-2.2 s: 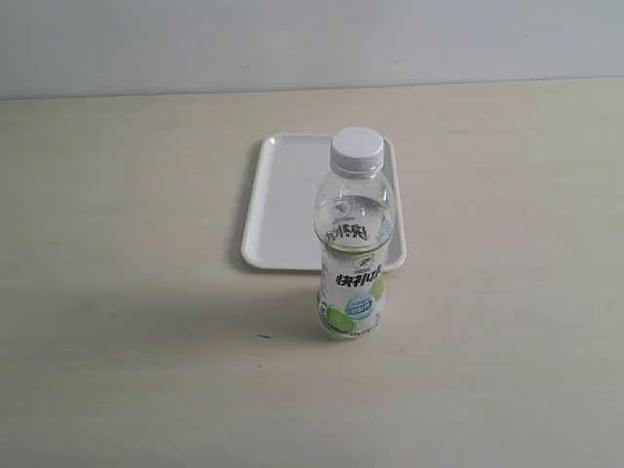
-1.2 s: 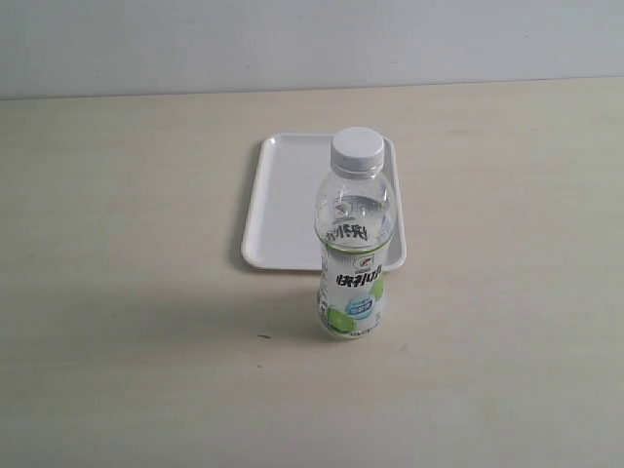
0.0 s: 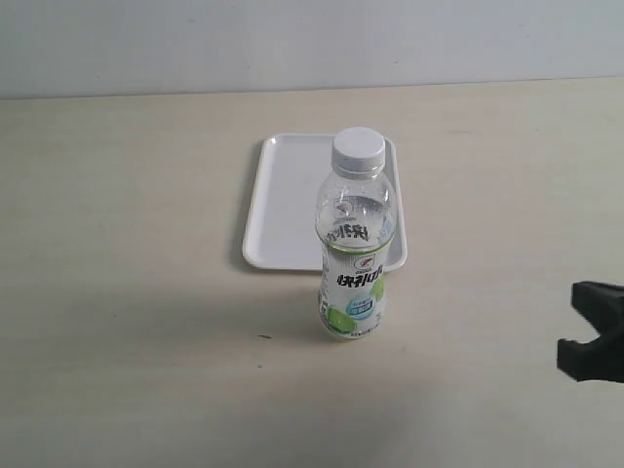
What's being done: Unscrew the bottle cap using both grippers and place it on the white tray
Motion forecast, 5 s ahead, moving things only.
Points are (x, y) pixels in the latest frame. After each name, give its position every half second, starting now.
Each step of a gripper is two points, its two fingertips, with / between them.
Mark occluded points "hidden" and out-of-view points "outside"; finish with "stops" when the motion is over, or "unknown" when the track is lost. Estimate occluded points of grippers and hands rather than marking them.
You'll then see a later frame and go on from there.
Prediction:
robot's right gripper: (579, 290)/(579, 290) (453, 331)/(456, 328) (435, 315)/(464, 289) (396, 306)/(437, 253) (379, 345)/(412, 279) (365, 312)/(398, 248) (354, 314)/(380, 247) (344, 312)/(366, 245) (321, 302)/(341, 237) (321, 301)/(338, 247) (321, 298)/(339, 245)

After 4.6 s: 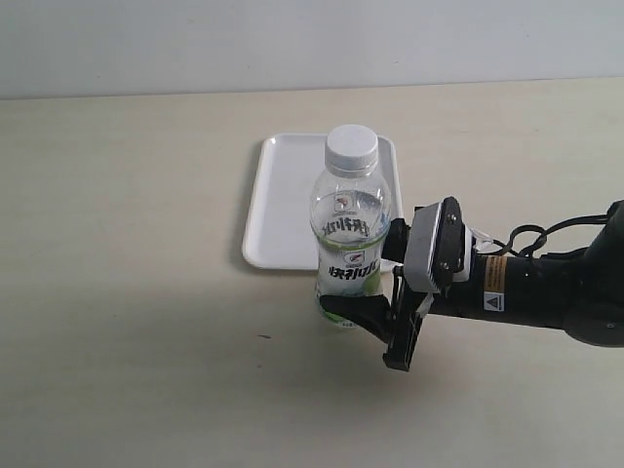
white bottle cap: (351, 147) (350, 151) (349, 152) (349, 153) (346, 149) (341, 142) (336, 134) (333, 131) (332, 134) (328, 142) (327, 144)
robot's left gripper: outside outside outside outside outside outside outside outside outside (251, 85)/(252, 85) (298, 54)/(328, 96)
robot's right gripper: (321, 301)/(338, 247) (321, 298)/(338, 246) (321, 298)/(338, 246) (320, 299)/(336, 246) (320, 296)/(336, 245) (319, 288)/(337, 237) (328, 291)/(345, 244) (329, 293)/(345, 245) stops

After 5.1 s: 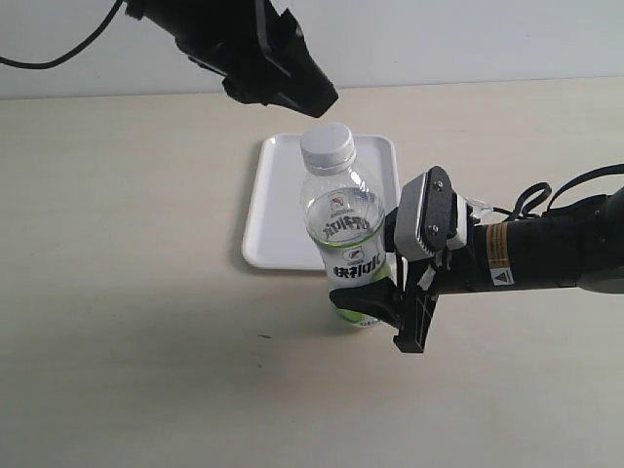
clear plastic bottle with lime label: (346, 226) (346, 226) (346, 226) (347, 226) (347, 225) (347, 225) (348, 224) (346, 224) (358, 225) (362, 224) (362, 223)
white bottle cap: (327, 144) (327, 144) (327, 144) (328, 144) (329, 144) (330, 144) (331, 143) (325, 141) (352, 143) (362, 141) (362, 140)
robot's left gripper: (297, 63)/(327, 104) (299, 86)/(306, 143) (313, 110)/(318, 164) (322, 120)/(329, 172) (327, 133)/(336, 182) (330, 124)/(341, 172) (329, 131)/(341, 166) (310, 144)/(351, 147) (305, 146)/(366, 145) (303, 79)/(352, 103) (325, 37)/(324, 98)

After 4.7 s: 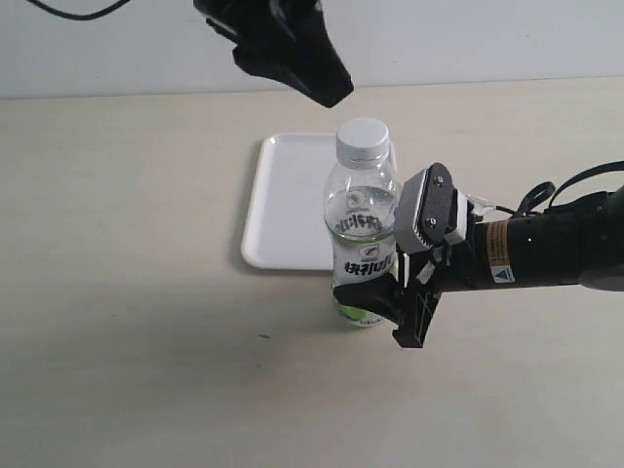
robot's left gripper: (316, 45)/(339, 95) (334, 59)/(328, 124) (369, 114)/(354, 182) (371, 120)/(362, 181) (360, 128)/(357, 175) (343, 135)/(372, 165) (346, 137)/(384, 160) (343, 128)/(380, 168) (367, 81)/(364, 146) (355, 103)/(345, 165) (377, 96)/(374, 159)
robot's right gripper: (335, 294)/(351, 245) (337, 293)/(351, 242) (337, 291)/(352, 241) (337, 291)/(352, 241) (338, 290)/(352, 240) (338, 288)/(354, 240) (338, 288)/(355, 240) (339, 285)/(357, 238) stops

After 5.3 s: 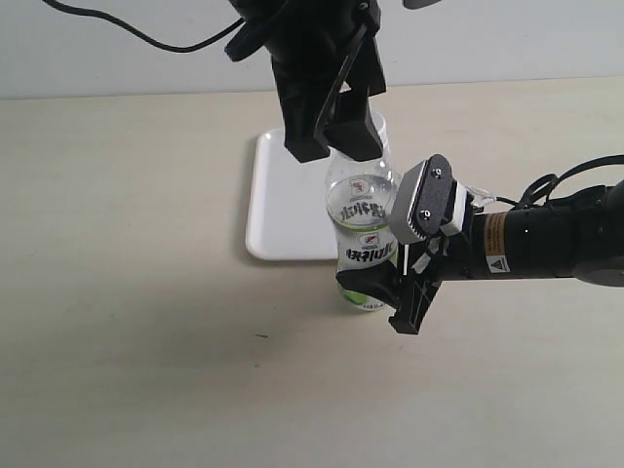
robot's left gripper: (375, 91)/(372, 154) (371, 104)/(368, 165) (368, 105)/(366, 166) (366, 104)/(365, 158) (360, 112)/(365, 156) (343, 123)/(383, 142) (343, 123)/(391, 133) (343, 122)/(390, 134) (332, 88)/(386, 115) (351, 48)/(357, 114) (361, 80)/(356, 146)

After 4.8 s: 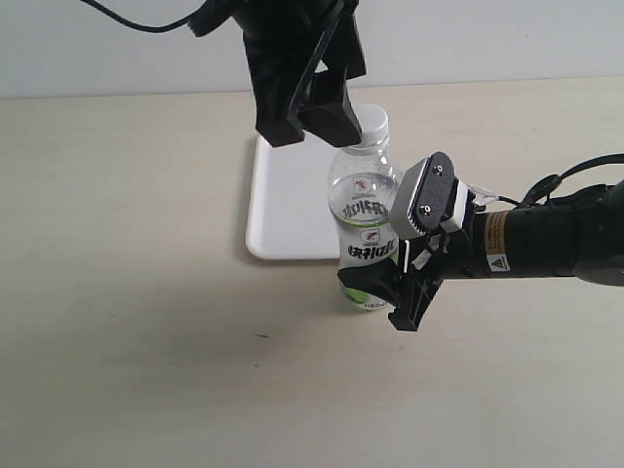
robot's left gripper: (353, 73)/(349, 139) (375, 90)/(369, 155) (378, 98)/(373, 161) (377, 98)/(374, 161) (372, 99)/(372, 161) (368, 105)/(370, 161) (369, 107)/(370, 154) (362, 107)/(379, 147) (352, 115)/(386, 142) (347, 121)/(385, 150) (341, 115)/(378, 149)

